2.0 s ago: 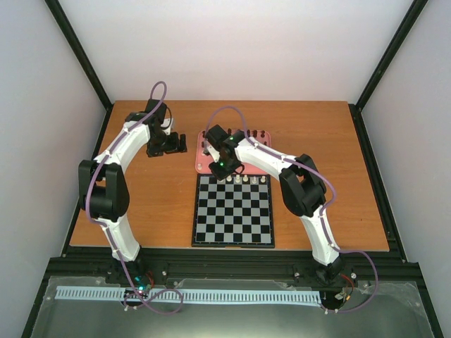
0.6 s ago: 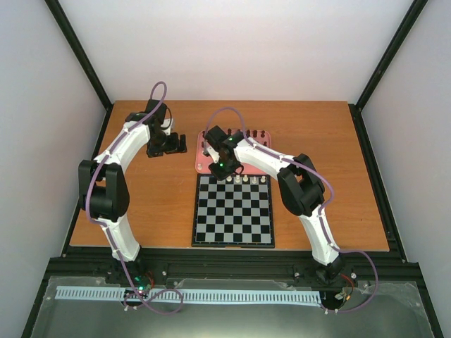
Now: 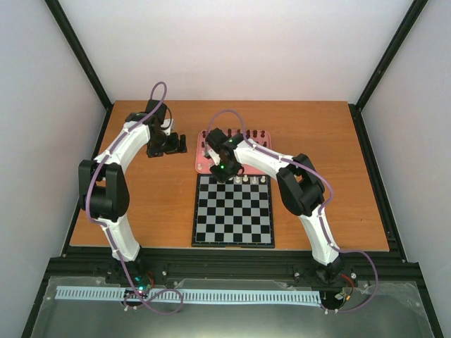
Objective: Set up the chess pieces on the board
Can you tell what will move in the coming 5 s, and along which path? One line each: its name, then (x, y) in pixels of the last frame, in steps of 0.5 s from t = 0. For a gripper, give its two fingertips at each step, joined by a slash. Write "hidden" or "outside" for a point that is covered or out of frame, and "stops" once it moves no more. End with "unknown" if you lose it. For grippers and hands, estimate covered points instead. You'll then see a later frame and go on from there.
robot's left gripper: (163, 155)/(186, 151) (163, 155)/(186, 151) (163, 155)/(186, 151) (163, 155)/(186, 151) (163, 155)/(186, 151) (163, 155)/(186, 151) (163, 155)/(186, 151) (158, 155)/(181, 150) (147, 160)/(170, 152) stops
robot's right gripper: (218, 181)/(224, 177) (217, 177)/(224, 173) (217, 168)/(224, 163) (227, 158)/(228, 158) (230, 173)/(230, 173) (230, 175)/(230, 175) (224, 160)/(228, 158) (209, 159)/(218, 156) (206, 165)/(214, 161) stops

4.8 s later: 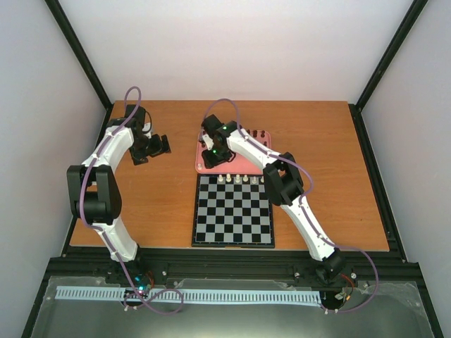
white knight: hidden hidden (211, 165) hidden hidden hidden hidden hidden hidden (212, 178) (212, 178)
robot's right gripper: (206, 168)/(215, 164) (208, 165)/(213, 163) (209, 164)/(212, 163) (206, 174)/(209, 172) (210, 179)/(213, 178) (208, 175)/(210, 174) (209, 178)/(211, 176) (208, 178)/(212, 175) (207, 179)/(214, 173) (198, 163)/(208, 156) (197, 165)/(206, 159)

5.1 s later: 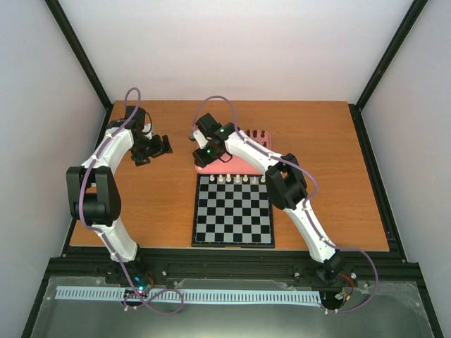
white rook: (199, 166) hidden hidden (201, 165) (201, 169) (202, 176) (203, 178) stops
robot's right gripper: (196, 165)/(205, 159) (195, 166)/(203, 161) (196, 166)/(203, 162) (198, 165)/(201, 163) (201, 164)/(202, 163) (199, 173)/(200, 172) (200, 177)/(202, 176) (200, 175)/(202, 173) (200, 178)/(203, 176) (199, 179)/(204, 175) (198, 169)/(206, 163)

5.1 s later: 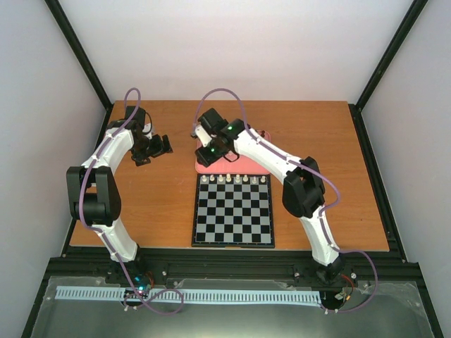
robot's right gripper: (200, 162)/(209, 156) (259, 138)/(270, 136) (263, 150)/(271, 148) (264, 153)/(269, 152) (265, 154)/(267, 154) (265, 153)/(266, 153) (267, 162)/(268, 162) (258, 186)/(259, 186) (261, 186)/(263, 185) (262, 187)/(264, 187) (262, 188)/(266, 188)

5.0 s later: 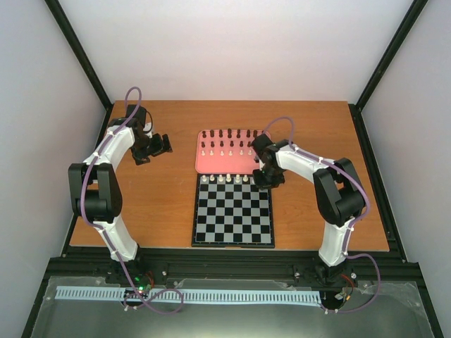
white pawn: hidden hidden (257, 153) (257, 153) (258, 152) (260, 152) hidden hidden hidden (254, 189) (254, 189)
robot's right gripper: (262, 188)/(266, 188) (259, 164)/(271, 162) (253, 152)/(263, 151) (254, 150)/(261, 149) (256, 153)/(260, 152) (258, 151)/(259, 151) (256, 165)/(258, 165) (255, 183)/(256, 183) (254, 185)/(255, 184) stops

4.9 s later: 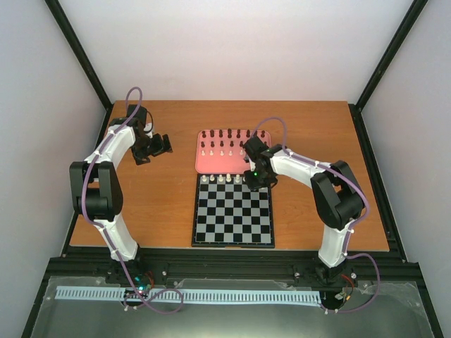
white pawn: hidden hidden hidden hidden (249, 153) (250, 153) (252, 154) hidden hidden (245, 188) (246, 189)
robot's right gripper: (252, 186)/(255, 186) (251, 186)/(257, 185) (246, 155)/(260, 153) (245, 152)/(255, 151) (246, 153)/(253, 152) (249, 152)/(251, 151) (251, 153)/(252, 153) (248, 172)/(250, 172) (244, 182)/(245, 181) (243, 184)/(244, 184) (244, 187)/(245, 187)

